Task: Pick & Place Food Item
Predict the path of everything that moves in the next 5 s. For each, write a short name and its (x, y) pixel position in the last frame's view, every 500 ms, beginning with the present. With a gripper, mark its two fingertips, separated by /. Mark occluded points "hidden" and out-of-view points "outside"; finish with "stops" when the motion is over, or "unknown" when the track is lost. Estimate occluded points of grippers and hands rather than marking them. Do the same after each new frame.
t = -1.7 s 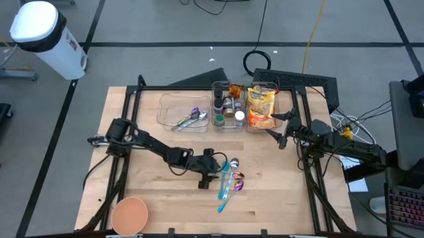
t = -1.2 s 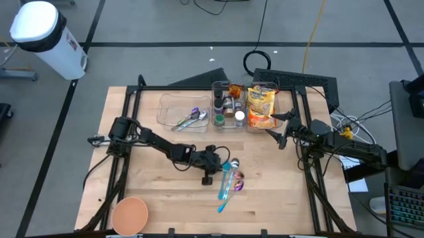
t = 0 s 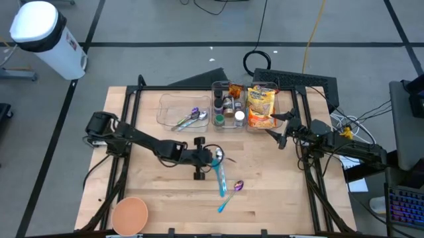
iridescent metal spoon: (219, 157) (217, 153) (216, 150) (212, 145) (203, 134) (188, 117) (186, 114) stops
robot's left gripper: (212, 159)/(212, 159) (210, 154)/(210, 154) (209, 150)/(209, 150) (208, 147)/(208, 147) (198, 135)/(198, 135) (181, 116)/(181, 116) (183, 115)/(183, 115) (182, 115)/(182, 115) (184, 109)/(187, 113) (200, 133)/(201, 143) (209, 162)/(208, 172)

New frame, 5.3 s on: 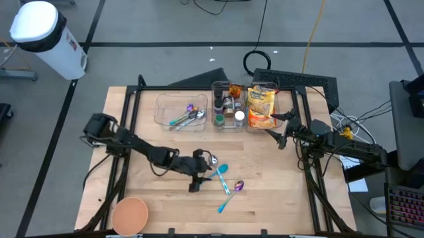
teal plastic spoon: (213, 175) (213, 175) (213, 175) (211, 174) (210, 171) (208, 169) (197, 146) (187, 121) (182, 112) stops
silver spoon with blue patterned handle: (219, 174) (219, 174) (219, 174) (218, 172) (215, 157) (215, 153) stops
robot's left gripper: (212, 169)/(211, 180) (213, 169)/(213, 178) (209, 169)/(209, 172) (211, 172)/(211, 173) (211, 168)/(211, 169) (210, 170)/(210, 172) (201, 147)/(201, 149) (184, 113)/(185, 114) (182, 106)/(182, 107) (179, 110)/(180, 111) (181, 111)/(182, 112)

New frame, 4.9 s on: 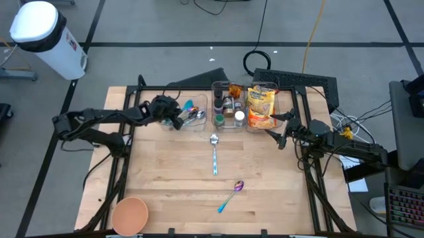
silver spoon with blue patterned handle: (215, 153) (215, 153) (215, 153) (215, 153) (215, 153) (214, 153) (210, 154) (203, 154) stops
robot's left gripper: (181, 110)/(182, 111) (182, 111)/(183, 112) (178, 107)/(183, 111) (191, 108)/(195, 116) (207, 143)/(209, 153) (220, 163)/(223, 173) (208, 170)/(210, 178) (201, 163)/(203, 173) (203, 147)/(207, 156) (198, 140)/(203, 148) (202, 142)/(207, 150)

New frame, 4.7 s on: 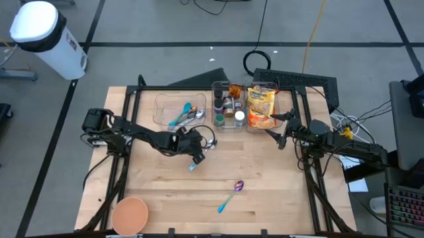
silver spoon with blue patterned handle: (203, 154) (203, 155) (203, 155) (203, 155) (201, 154) (200, 154) (196, 146) (182, 118) (180, 106) stops
robot's left gripper: (197, 139)/(202, 147) (203, 144)/(207, 152) (204, 147)/(209, 155) (204, 150)/(207, 155) (206, 152)/(206, 153) (206, 153)/(206, 154) (203, 146)/(203, 146) (189, 117)/(189, 118) (185, 103)/(186, 104) stops

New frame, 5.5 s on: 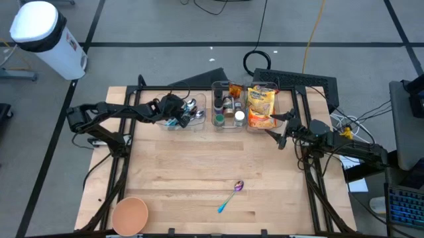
robot's left gripper: (184, 110)/(185, 111) (184, 110)/(185, 111) (184, 109)/(186, 111) (200, 124)/(202, 130) (218, 171)/(215, 186) (237, 180)/(233, 193) (239, 179)/(236, 190) (240, 179)/(236, 191) (230, 156)/(226, 171) (192, 127)/(193, 143) (182, 124)/(183, 139)
robot's right gripper: (265, 129)/(270, 116) (265, 129)/(270, 116) (265, 129)/(270, 116) (265, 129)/(270, 116) (265, 129)/(270, 116) (265, 129)/(270, 116) (265, 129)/(270, 116) (265, 130)/(270, 116) (265, 130)/(270, 116) (266, 124)/(273, 110) (270, 118)/(271, 112)

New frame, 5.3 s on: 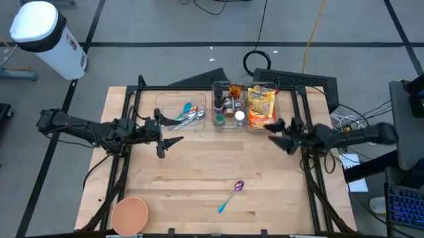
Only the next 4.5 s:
iridescent purple and blue spoon: (231, 196) (231, 196) (231, 196) (231, 196) (231, 196) (231, 196) (225, 186) (220, 176) (216, 163) (215, 153)
robot's left gripper: (183, 123)/(184, 137) (182, 121)/(185, 136) (183, 123)/(186, 137) (185, 123)/(187, 137) (185, 124)/(188, 137) (185, 123)/(188, 137) (185, 123)/(188, 137) (185, 123)/(188, 137) (198, 134)/(199, 147) (213, 141)/(214, 154)
robot's right gripper: (267, 136)/(263, 126) (246, 174)/(244, 156) (240, 187)/(239, 175) (238, 189)/(240, 179) (240, 189)/(243, 180) (242, 186)/(244, 182) (240, 183)/(240, 183) (233, 179)/(233, 179) (231, 152)/(231, 152) (232, 143)/(232, 143)

